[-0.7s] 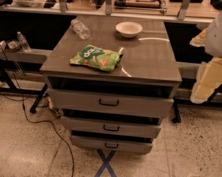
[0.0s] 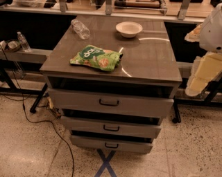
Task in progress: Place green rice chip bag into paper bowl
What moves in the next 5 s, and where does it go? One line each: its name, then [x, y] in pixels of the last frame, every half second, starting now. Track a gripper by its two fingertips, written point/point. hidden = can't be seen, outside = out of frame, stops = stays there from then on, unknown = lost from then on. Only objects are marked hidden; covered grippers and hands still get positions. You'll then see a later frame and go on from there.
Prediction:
green rice chip bag: [97, 58] [97, 58] [97, 58] [97, 58] [96, 57] [95, 55] [97, 54] [103, 48] [106, 40] [110, 31] [116, 15]
robot gripper: [190, 94]/[186, 38] [159, 76]/[160, 27] [134, 70]/[139, 29] [113, 70]/[120, 36] [105, 68]/[111, 43] [104, 65]/[109, 49] [106, 62]/[109, 54] [109, 49]/[111, 43] [112, 39]/[114, 34] [115, 30]/[117, 25] [122, 16]/[123, 11]

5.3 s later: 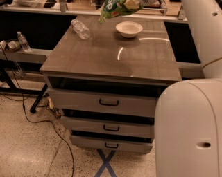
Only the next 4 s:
green rice chip bag: [119, 5] [125, 1] [128, 2] [130, 6] [132, 13] [130, 20] [130, 23] [131, 23] [132, 23]
robot gripper: [126, 8]/[127, 3] [131, 2]/[132, 1] [134, 4]/[135, 2] [135, 10]/[136, 6] [136, 17]/[137, 12] [133, 22]/[134, 17] outside outside outside

